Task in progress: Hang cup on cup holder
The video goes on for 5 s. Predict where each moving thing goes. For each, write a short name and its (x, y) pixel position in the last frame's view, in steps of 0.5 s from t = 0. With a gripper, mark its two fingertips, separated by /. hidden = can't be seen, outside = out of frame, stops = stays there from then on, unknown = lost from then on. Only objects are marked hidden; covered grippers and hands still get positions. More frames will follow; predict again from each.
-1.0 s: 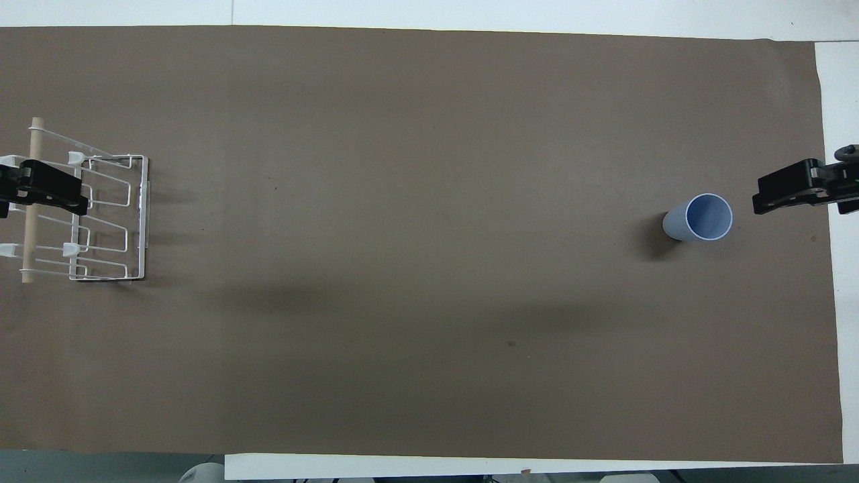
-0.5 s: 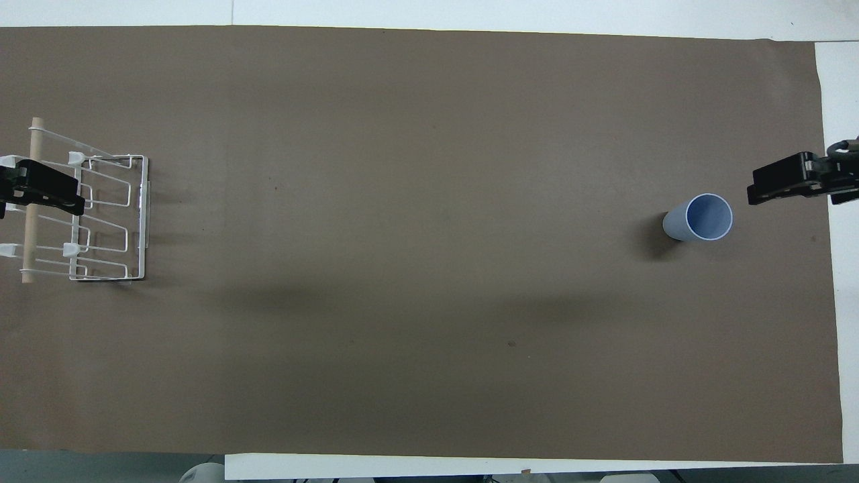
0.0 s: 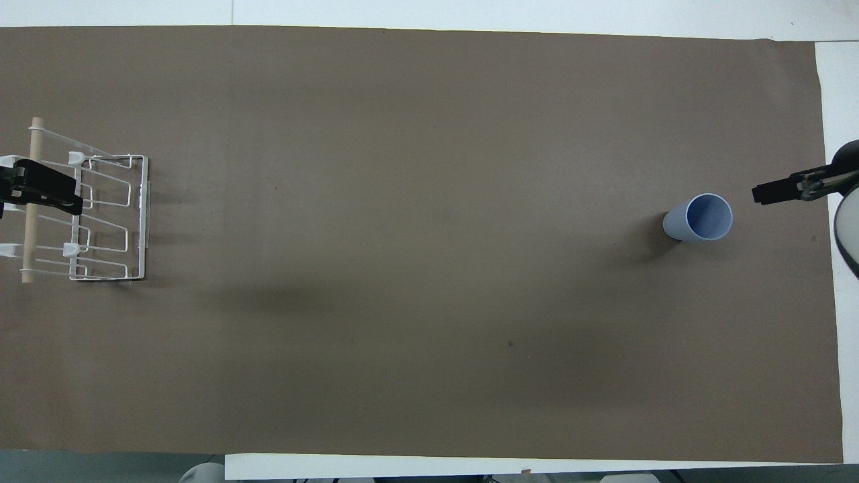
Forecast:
blue plastic cup: (698, 219) (698, 219) (698, 219) (683, 224) (591, 207) (473, 193) (375, 197) (323, 207) (318, 209) (324, 210) (268, 201)
robot's left gripper: (73, 206)/outside (73, 206)/outside (73, 206)/outside (74, 206)/outside (93, 192)/(25, 218) (177, 157)/(140, 223) (231, 132)/(231, 209) (288, 155)/(291, 226) (315, 177)/(316, 239) (318, 183)/(319, 239) (259, 173)/(258, 225)
robot's right gripper: (814, 181)/(755, 195) (759, 202)/(712, 215) (724, 213)/(692, 222) (702, 222)/(700, 223) (621, 209)/(619, 209) (470, 205)/(469, 204) (366, 216)/(365, 215) (333, 224)/(332, 222) (329, 226)/(327, 224) (340, 220)/(333, 212) (546, 153)/(506, 137)

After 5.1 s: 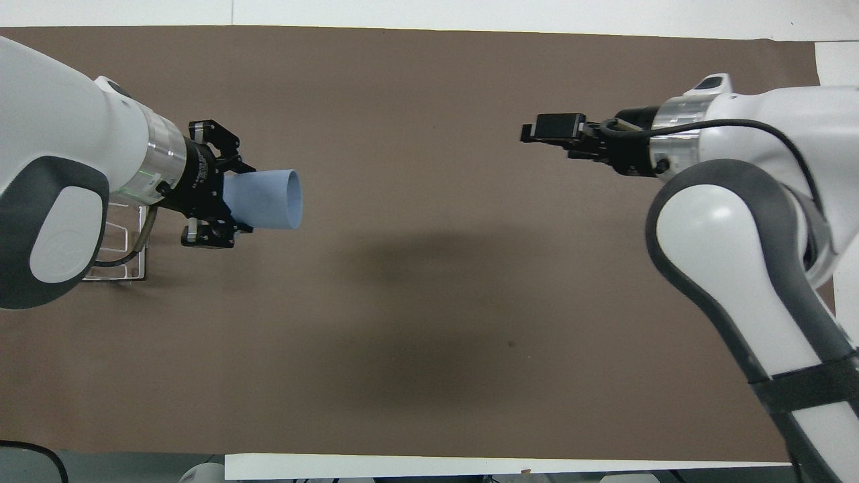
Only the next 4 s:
blue plastic cup: (260, 200) (114, 196) hidden (40, 145) (60, 149) (101, 169) stops
robot's left gripper: (243, 173)/(242, 225) (94, 162)/(77, 211) (45, 140)/(28, 188) (51, 128)/(42, 174) (68, 128)/(56, 173) (42, 97)/(29, 152) (38, 136)/outside (97, 189)/(17, 206) (47, 208)/outside
robot's right gripper: (572, 151)/(529, 136) (777, 192)/(706, 195) (811, 204)/(736, 207) (828, 228)/(751, 230) (830, 229)/(753, 231) outside/(787, 215) stops

